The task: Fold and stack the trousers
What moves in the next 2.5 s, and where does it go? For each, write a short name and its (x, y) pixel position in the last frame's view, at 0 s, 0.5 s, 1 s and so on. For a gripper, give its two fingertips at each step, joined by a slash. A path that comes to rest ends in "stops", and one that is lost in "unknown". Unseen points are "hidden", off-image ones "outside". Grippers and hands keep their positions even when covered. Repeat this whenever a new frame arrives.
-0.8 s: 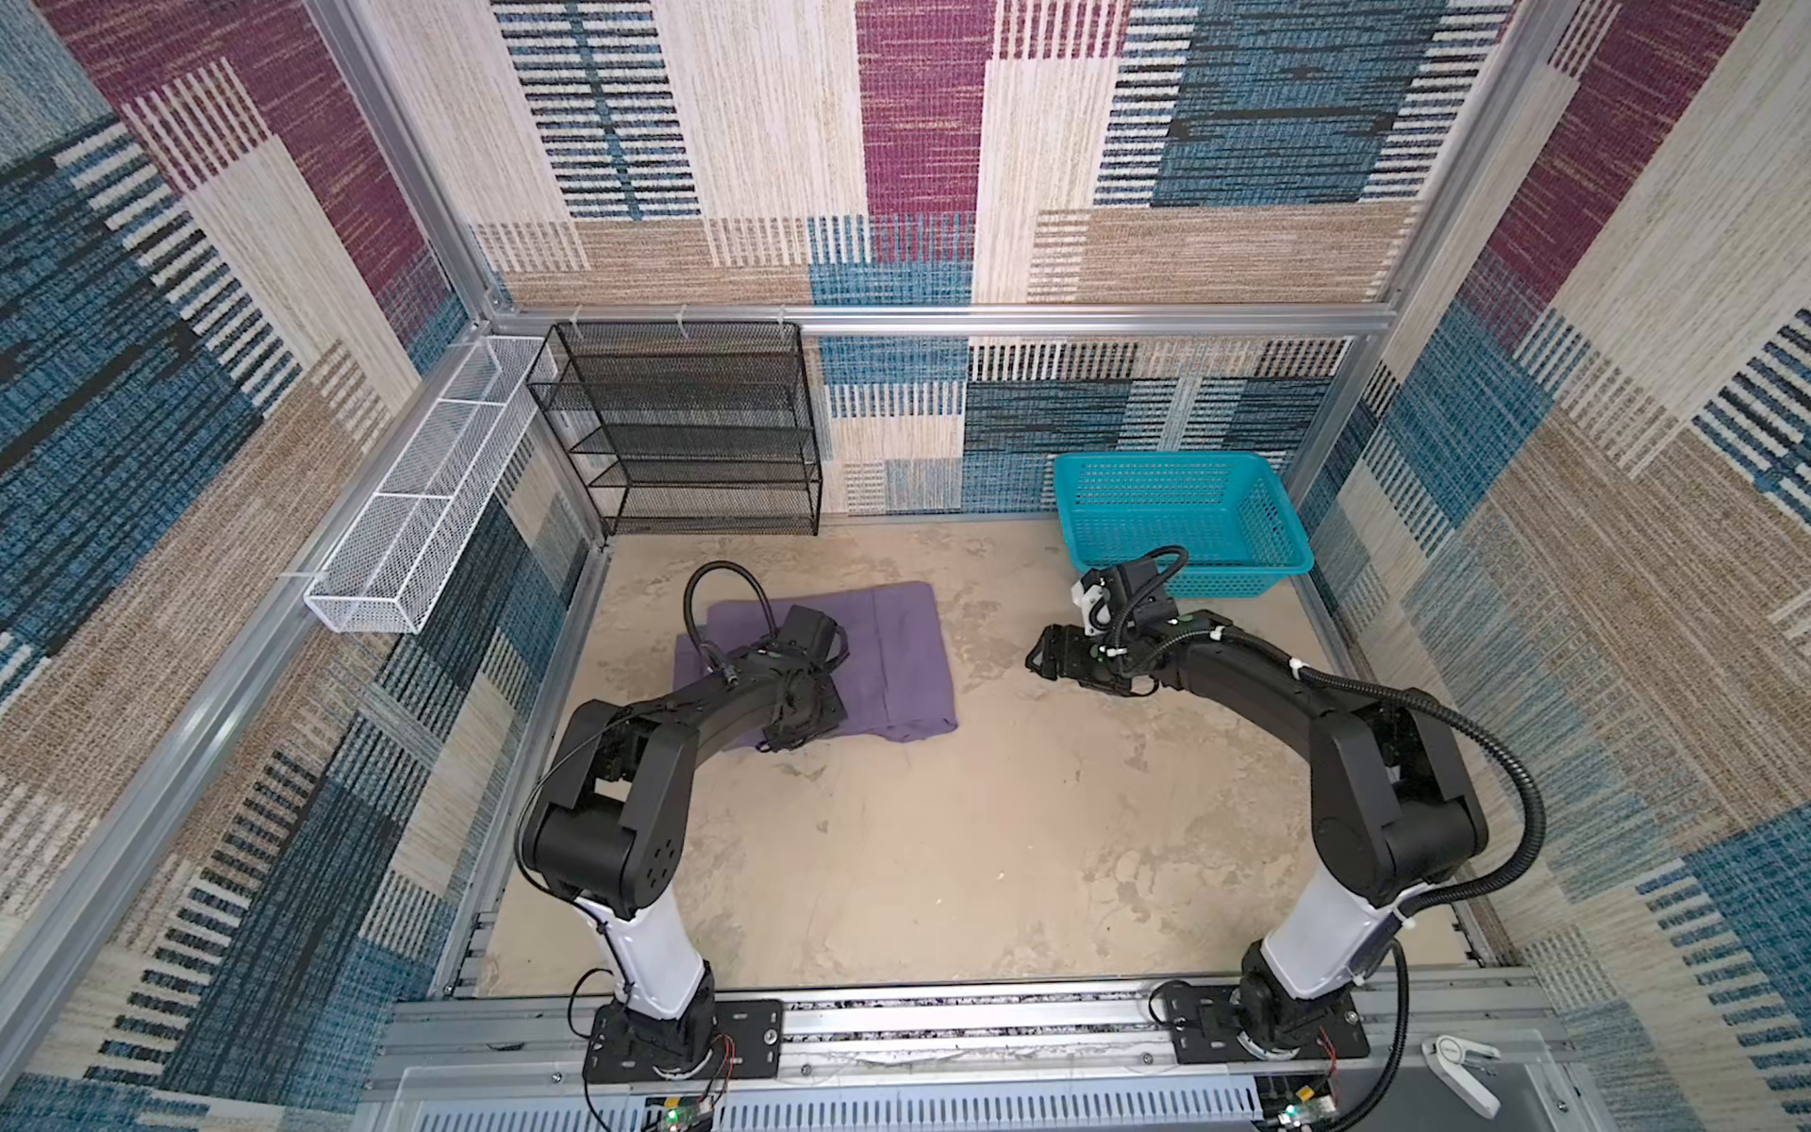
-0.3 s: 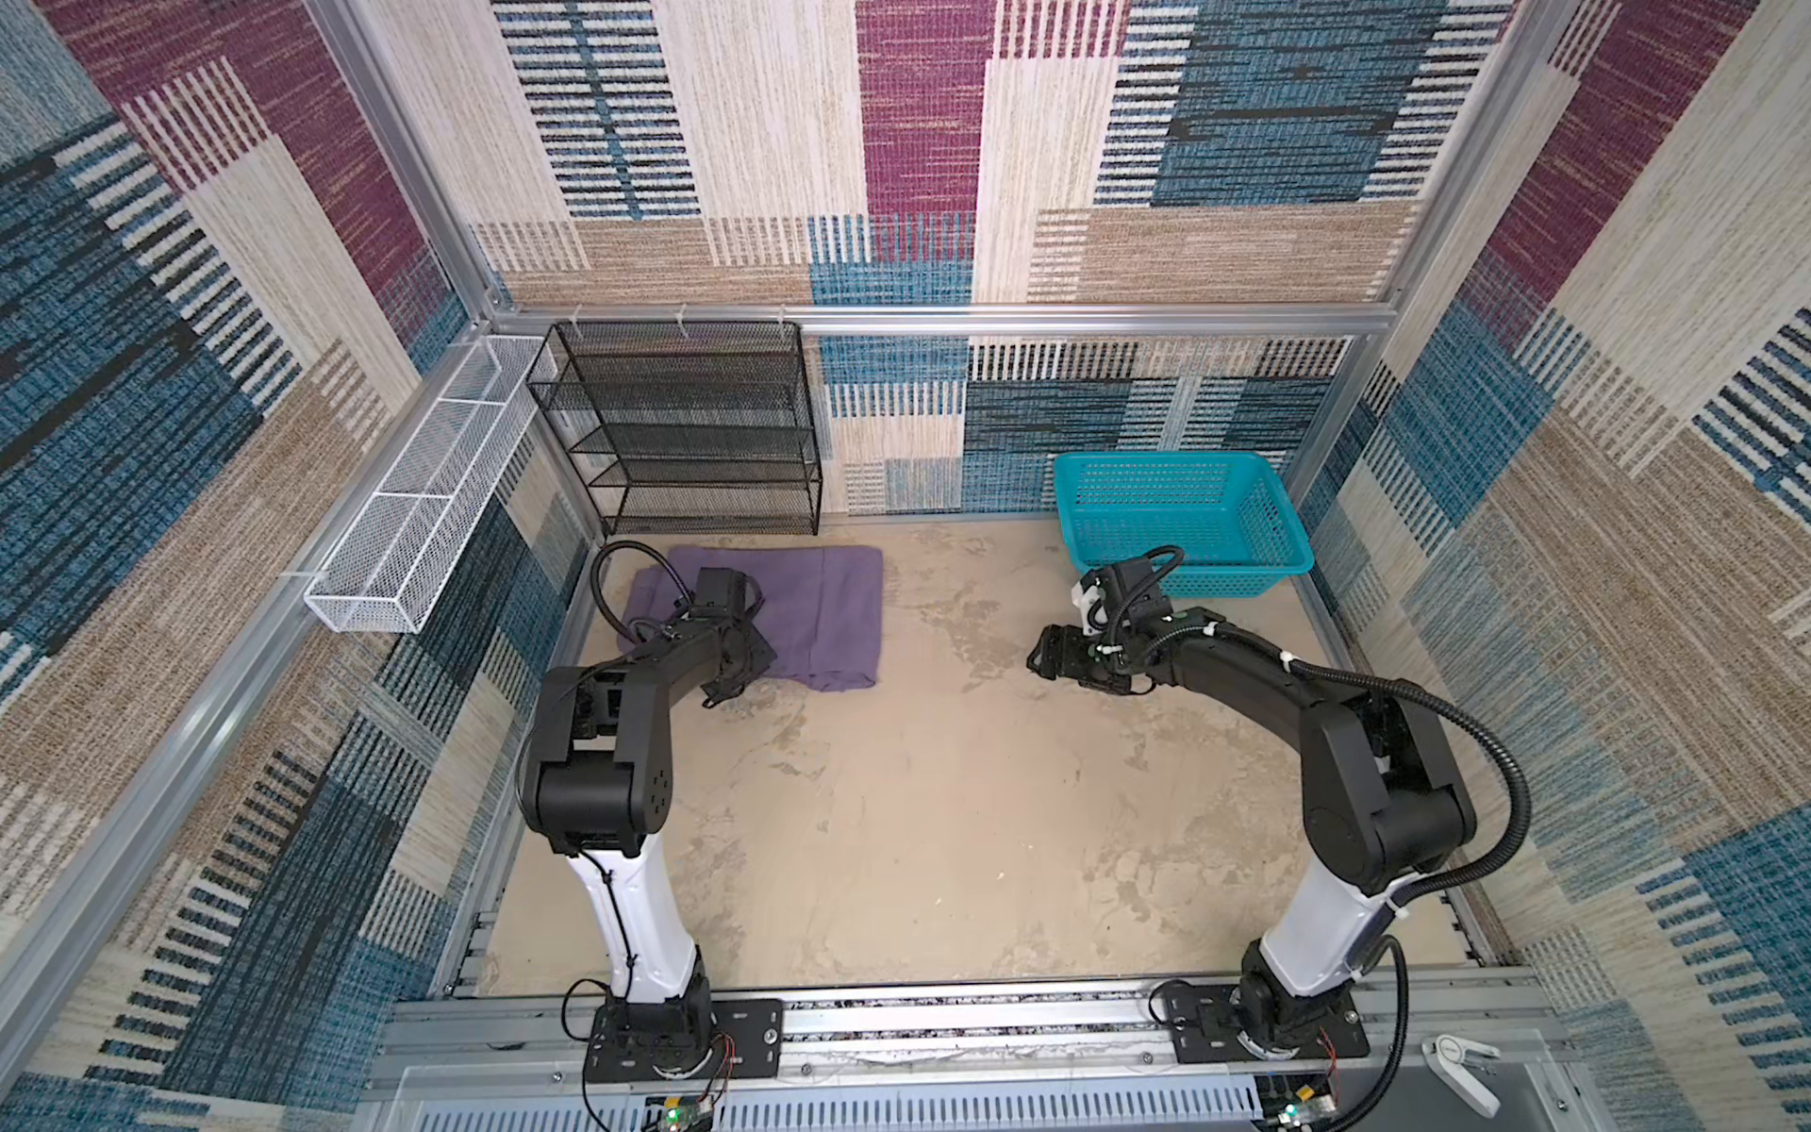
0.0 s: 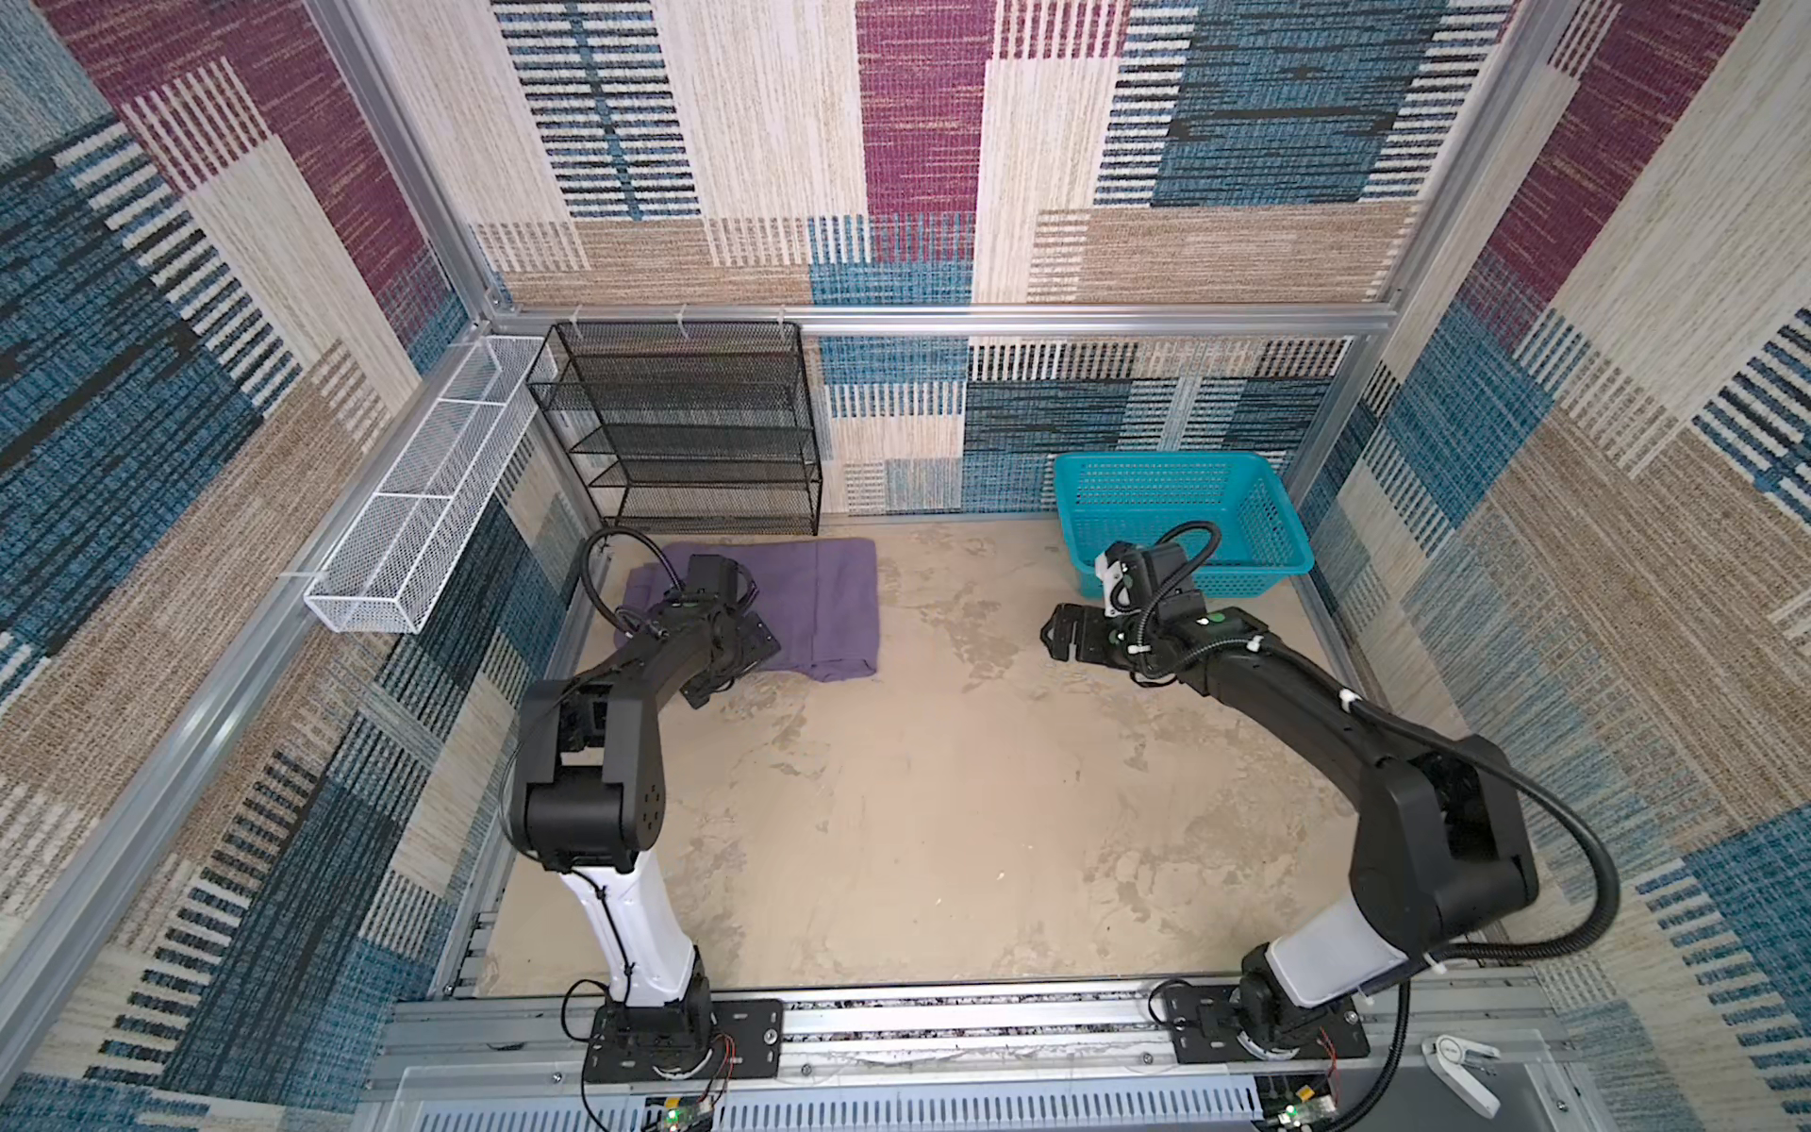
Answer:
robot's left gripper: (711, 685)/(762, 649) (682, 668)/(749, 633) (651, 707)/(728, 687) (636, 739)/(711, 721) (669, 705)/(736, 695) (682, 682)/(748, 676)
robot's right gripper: (1043, 634)/(1105, 644) (1185, 612)/(1268, 630) (1183, 647)/(1265, 660) (1186, 660)/(1262, 674) (1193, 660)/(1268, 674) (1166, 661)/(1236, 660)

